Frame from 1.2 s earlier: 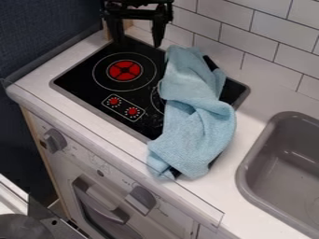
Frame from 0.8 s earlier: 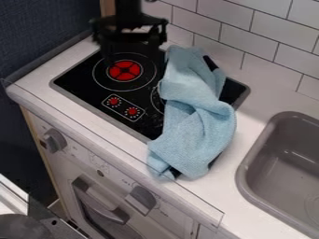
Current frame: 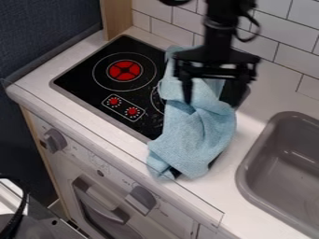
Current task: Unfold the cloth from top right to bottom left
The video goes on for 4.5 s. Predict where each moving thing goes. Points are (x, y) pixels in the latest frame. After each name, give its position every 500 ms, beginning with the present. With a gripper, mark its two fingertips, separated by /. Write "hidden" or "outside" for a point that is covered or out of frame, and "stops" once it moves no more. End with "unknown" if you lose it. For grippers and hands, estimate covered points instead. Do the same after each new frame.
light blue cloth: (192, 114) (192, 114) (191, 114) (189, 112) (169, 107) (151, 103) (141, 98) (138, 96) stops
black robot gripper: (188, 104)/(233, 107) (208, 119)/(251, 123) (214, 126)/(237, 128) (213, 113)/(226, 115) (145, 74)/(157, 76) (89, 58)/(100, 60) (63, 62)/(73, 64) (51, 65)/(63, 67) (44, 52)/(71, 54) (61, 39)/(102, 41)

